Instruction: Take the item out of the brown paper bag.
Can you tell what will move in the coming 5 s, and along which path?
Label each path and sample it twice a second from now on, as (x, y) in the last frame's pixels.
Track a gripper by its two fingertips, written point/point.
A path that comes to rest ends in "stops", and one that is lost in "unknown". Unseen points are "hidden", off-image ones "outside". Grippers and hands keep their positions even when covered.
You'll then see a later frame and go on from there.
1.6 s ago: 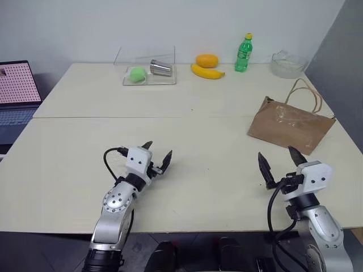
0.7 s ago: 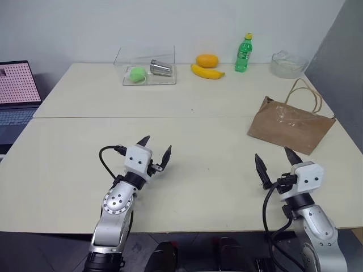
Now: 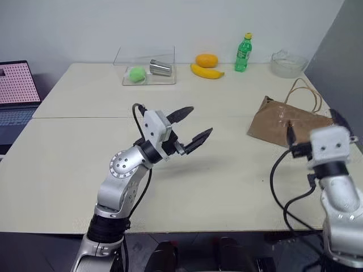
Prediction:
brown paper bag: (292, 124) (292, 124) (292, 124) (291, 120) (276, 107) (245, 102) (214, 103) (198, 103) (191, 102) (190, 105) (194, 110)
left gripper: (194, 107)/(213, 128) (200, 106)/(218, 128) (205, 106)/(223, 128) (206, 108)/(224, 130) (193, 116)/(211, 135) (180, 119)/(199, 134) (168, 117)/(189, 131) (150, 120)/(172, 130) (140, 121)/(164, 130) (140, 119)/(164, 130) (144, 119)/(167, 130)
right gripper: (289, 121)/(330, 109) (299, 111)/(330, 100) (309, 100)/(329, 90) (316, 85)/(323, 80) (296, 58)/(299, 56) (257, 51)/(259, 49) (218, 54)/(220, 52) (195, 54)/(197, 52) (191, 54)/(193, 52) (195, 60)/(198, 58) (202, 69)/(205, 66)

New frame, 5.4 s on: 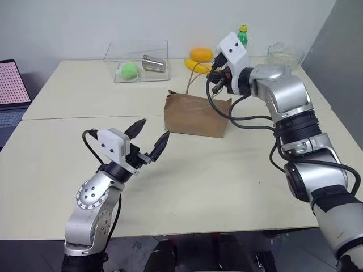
brown paper bag: (197, 114) (198, 114) (200, 114) (201, 113) (199, 115) (197, 118) (197, 120) (195, 145) stops
left gripper: (146, 119)/(169, 131) (155, 104)/(172, 113) (164, 85)/(174, 90) (174, 66)/(176, 68) (182, 85)/(184, 88) (182, 97)/(183, 101) (175, 112)/(176, 116) (176, 126)/(176, 129) (177, 143)/(176, 150) (183, 157)/(178, 169) (190, 169)/(182, 186)
right gripper: (207, 76)/(210, 73) (207, 96)/(220, 86) (210, 119)/(226, 106) (213, 141)/(233, 127) (216, 147)/(235, 132) (218, 156)/(236, 141) (214, 161)/(231, 144) (214, 166)/(230, 148) (216, 177)/(231, 158) (218, 187)/(232, 167) (220, 195)/(233, 175)

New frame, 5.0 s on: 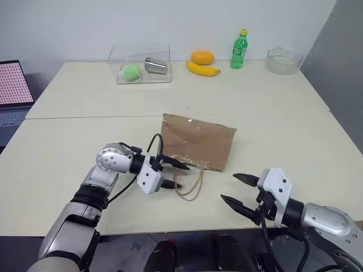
brown paper bag: (197, 144) (199, 142) (200, 135) (200, 135) (204, 133) (202, 132) (202, 128) (203, 135) stops
left gripper: (190, 169)/(182, 186) (205, 164)/(204, 166) (216, 132)/(216, 135) (217, 131)/(216, 134) (222, 96)/(221, 98) (222, 77)/(221, 79) (225, 87)/(224, 90) (227, 84)/(227, 87) stops
right gripper: (220, 195)/(233, 175) (216, 199)/(227, 178) (197, 197)/(202, 171) (191, 186)/(192, 180) (207, 190)/(208, 187) (208, 191)/(209, 186) (207, 180)/(214, 160) (216, 173)/(224, 150) (188, 145)/(192, 124) stops

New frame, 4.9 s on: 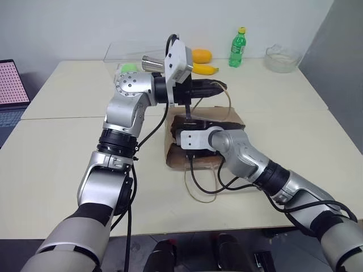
brown paper bag: (203, 137) (201, 136) (201, 135) (200, 132) (199, 129) (197, 127) (197, 127) (197, 127) (199, 126) (196, 122) (196, 118)
red ketchup bottle: (202, 138) (201, 137) (200, 139) (197, 137) (194, 134) (204, 130) (246, 136) (288, 142) (289, 147) stops
left gripper: (227, 84)/(226, 87) (226, 86)/(225, 88) (222, 85)/(222, 88) (220, 82)/(219, 85) (218, 79)/(217, 82) (217, 78)/(216, 80) (217, 78)/(217, 80) (218, 78)/(217, 80) (216, 79)/(216, 81) (202, 68)/(206, 81) (156, 84)/(174, 97)
right gripper: (190, 147)/(192, 126) (190, 147)/(192, 127) (191, 149)/(193, 130) (189, 148)/(190, 123) (186, 147)/(188, 115) (196, 146)/(200, 112) (237, 148)/(242, 122) (278, 151)/(285, 132) (276, 149)/(290, 124) (232, 143)/(255, 121) (232, 136)/(261, 118)

